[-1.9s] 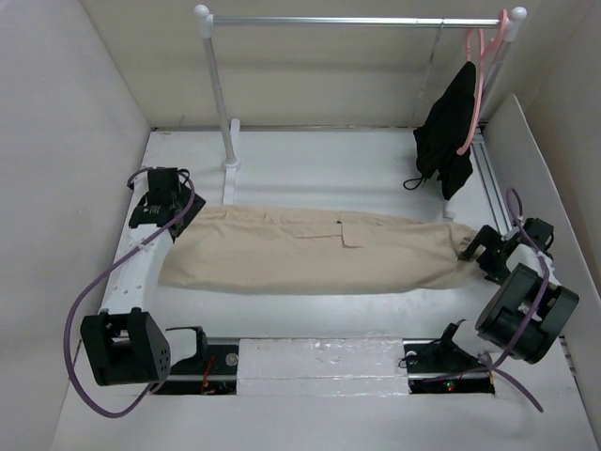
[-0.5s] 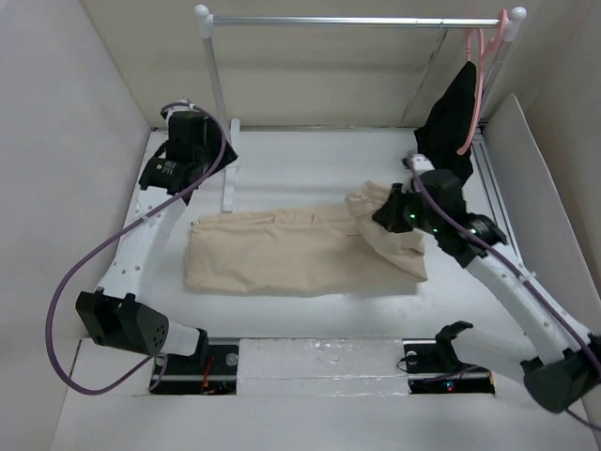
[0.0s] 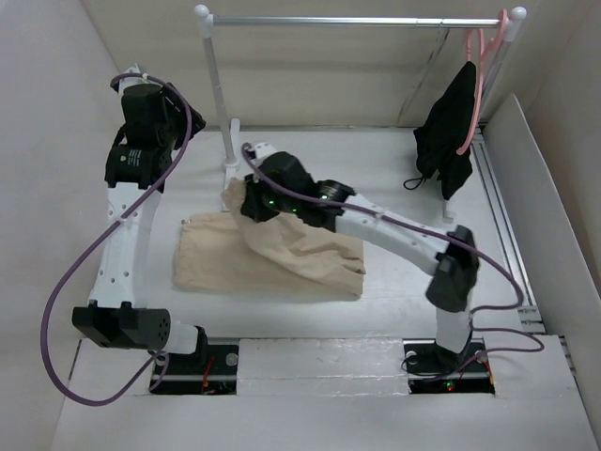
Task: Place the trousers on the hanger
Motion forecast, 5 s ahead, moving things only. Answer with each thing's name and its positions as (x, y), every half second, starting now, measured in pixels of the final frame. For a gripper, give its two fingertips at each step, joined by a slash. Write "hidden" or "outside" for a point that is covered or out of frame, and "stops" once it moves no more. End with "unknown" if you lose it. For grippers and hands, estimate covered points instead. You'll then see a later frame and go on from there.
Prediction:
beige trousers: (269, 252) (248, 259) (248, 259) (248, 259) (248, 259) (249, 260) (251, 260) (252, 260) stops
robot's left gripper: (179, 129)/(197, 115) (151, 139)/(171, 123) (244, 210)/(264, 205) (300, 216)/(317, 214) (316, 236)/(331, 234) (316, 236)/(331, 234) (318, 234)/(333, 231) (319, 226)/(337, 224) (305, 205)/(307, 204) (267, 204)/(269, 203) (278, 224)/(282, 223)
robot's right gripper: (244, 209)/(244, 209) (197, 261)/(216, 244) (303, 246)/(305, 244) (334, 271)/(339, 265) (331, 269)/(335, 264) (337, 269)/(337, 269) (346, 291)/(346, 291) (349, 295)/(355, 288) (339, 255)/(339, 255) (394, 78)/(418, 75) (392, 69)/(408, 81)

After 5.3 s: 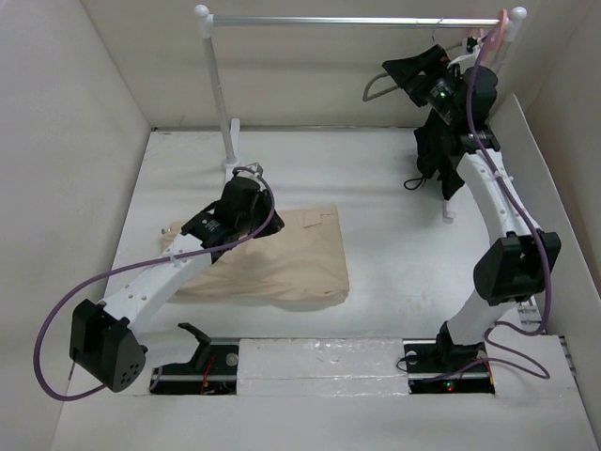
grey metal hanger: (423, 64) (420, 65) (421, 61) (423, 55) (414, 74) (393, 124) (377, 157) (369, 178) (352, 213) (342, 240) (343, 246)
robot's left gripper: (279, 224)/(283, 223) (279, 224)/(284, 223) (280, 225)/(285, 224) (285, 193)/(302, 190) (304, 155)/(324, 153) (339, 137)/(361, 135) (364, 159)/(378, 158) (371, 171)/(374, 171) (351, 212)/(354, 212) (345, 234)/(348, 233) (341, 244)/(343, 243)
robot's right gripper: (385, 63)/(397, 76) (371, 73)/(378, 82) (373, 86)/(374, 87) (379, 90)/(381, 91) (380, 120)/(381, 121) (373, 173)/(375, 173) (363, 209)/(364, 209) (361, 221)/(362, 221) (372, 242)/(384, 238) (368, 245)/(370, 244) (352, 252)/(354, 251)

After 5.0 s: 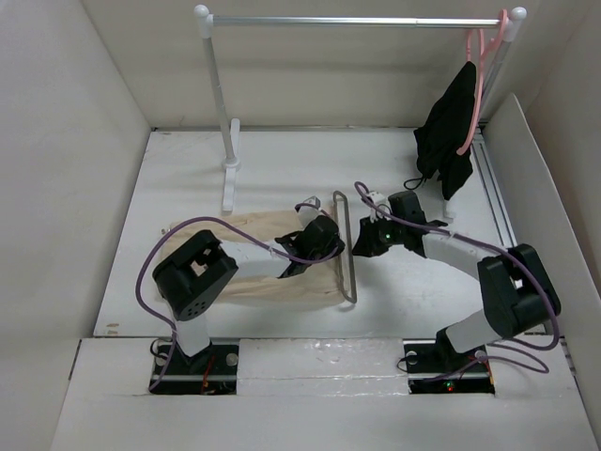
beige trousers: (255, 258) (255, 258) (255, 258) (257, 260) (261, 261) (269, 261) (276, 261) (282, 261) (286, 260) (293, 259) (307, 260)
grey metal hanger: (343, 246) (340, 245) (339, 244) (338, 245) (337, 245) (336, 245) (335, 244) (334, 244) (334, 245) (333, 245) (321, 247)
robot's left gripper: (341, 243)/(343, 243) (337, 243)/(340, 243) (335, 244)/(337, 243) (335, 245)/(337, 244) (335, 245)/(337, 244) (335, 244)/(337, 243) (335, 244)/(337, 243) (336, 243)/(338, 242) (336, 244)/(338, 243) (333, 244)/(335, 244) (318, 245)/(321, 245)
robot's right gripper: (351, 252)/(354, 251) (335, 259)/(343, 255) (334, 260)/(344, 255) (337, 269)/(348, 265) (338, 270)/(338, 270) (365, 251)/(365, 251) (359, 247)/(377, 244) (356, 285)/(376, 280) (343, 285)/(344, 285) (371, 244)/(371, 244) (389, 266)/(389, 266)

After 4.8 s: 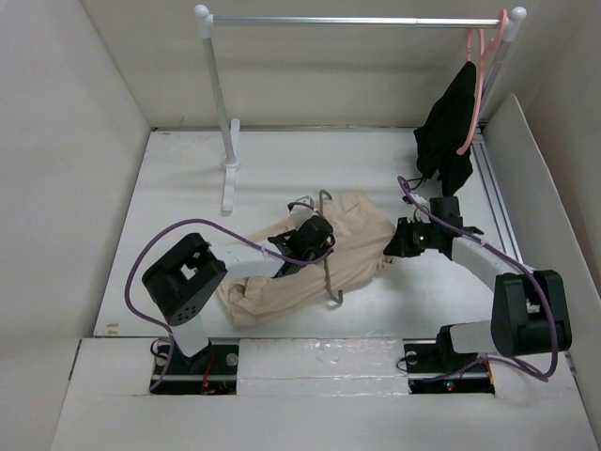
beige trousers: (306, 257) (309, 264) (311, 268) (312, 269) (316, 237) (329, 231) (335, 219) (342, 186) (371, 128) (409, 108) (419, 109)
grey metal hanger: (326, 246) (313, 248) (307, 250) (316, 242) (329, 202) (335, 195) (337, 184) (345, 150) (384, 85) (426, 55) (437, 61)
robot's left gripper: (325, 244)/(327, 244) (310, 246)/(313, 245) (305, 248)/(307, 248) (313, 242)/(315, 241) (331, 199)/(334, 199) (341, 190)/(344, 190) (339, 185)/(342, 184) (316, 150)/(351, 144) (269, 140)/(308, 133) (278, 184)/(316, 179) (278, 186)/(315, 181)
robot's right gripper: (385, 251)/(385, 251) (390, 277)/(390, 277) (390, 284)/(390, 284) (390, 253)/(409, 245) (352, 235)/(360, 226) (321, 235)/(330, 228) (317, 233)/(321, 232) (321, 195)/(324, 196) (357, 109)/(360, 111) (390, 82)/(391, 86) (404, 83)/(405, 86)

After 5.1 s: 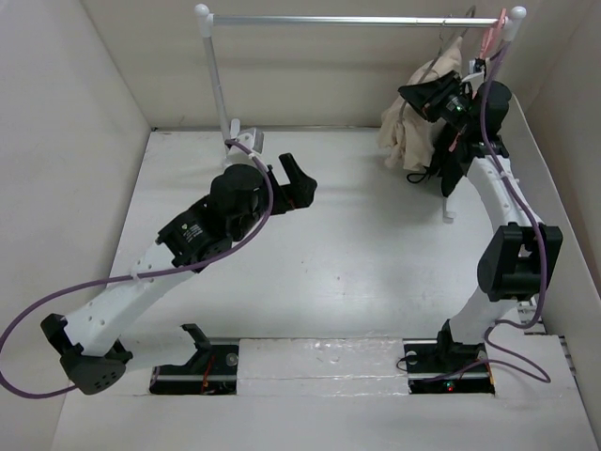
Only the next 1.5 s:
grey metal hanger: (438, 62) (429, 63) (429, 70) (429, 73)
robot's left gripper: (278, 188)/(316, 182) (284, 194)/(322, 188) (287, 189)/(325, 184) (279, 225)/(315, 222)
robot's right gripper: (402, 87)/(404, 90) (416, 78)/(432, 87) (422, 164)/(454, 161) (411, 249)/(442, 245)

